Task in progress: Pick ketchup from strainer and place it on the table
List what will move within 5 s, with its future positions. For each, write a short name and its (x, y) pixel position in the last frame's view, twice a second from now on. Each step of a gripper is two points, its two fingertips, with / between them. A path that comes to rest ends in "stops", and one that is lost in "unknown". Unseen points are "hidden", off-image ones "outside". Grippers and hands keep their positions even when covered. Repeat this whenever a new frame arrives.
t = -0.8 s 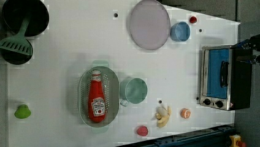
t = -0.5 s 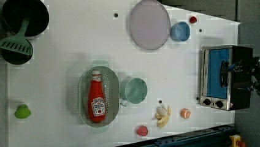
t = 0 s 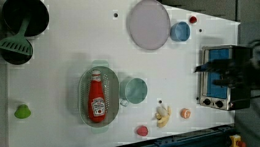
red ketchup bottle: (97, 98) (97, 98) (97, 98) (97, 98) (96, 97) (95, 96) (101, 97) (122, 88) (160, 70) (195, 58) (195, 71)
black robot gripper: (195, 70)/(213, 82) (131, 102)/(144, 104) (104, 107)/(118, 109) (92, 107)/(106, 109) (89, 105)/(105, 106) (88, 102)/(103, 102) (95, 102)/(108, 103) (116, 93)/(130, 95) (154, 73)/(168, 76) (190, 59)/(203, 63) (189, 71)/(201, 77)

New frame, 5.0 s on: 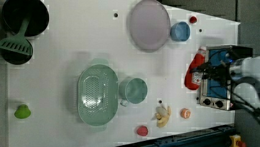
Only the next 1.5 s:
red ketchup bottle: (196, 70) (182, 75) (169, 80) (169, 80)
black robot gripper: (190, 71)/(202, 76) (179, 72)/(191, 79) (172, 73)/(184, 80) (202, 58)/(216, 70)

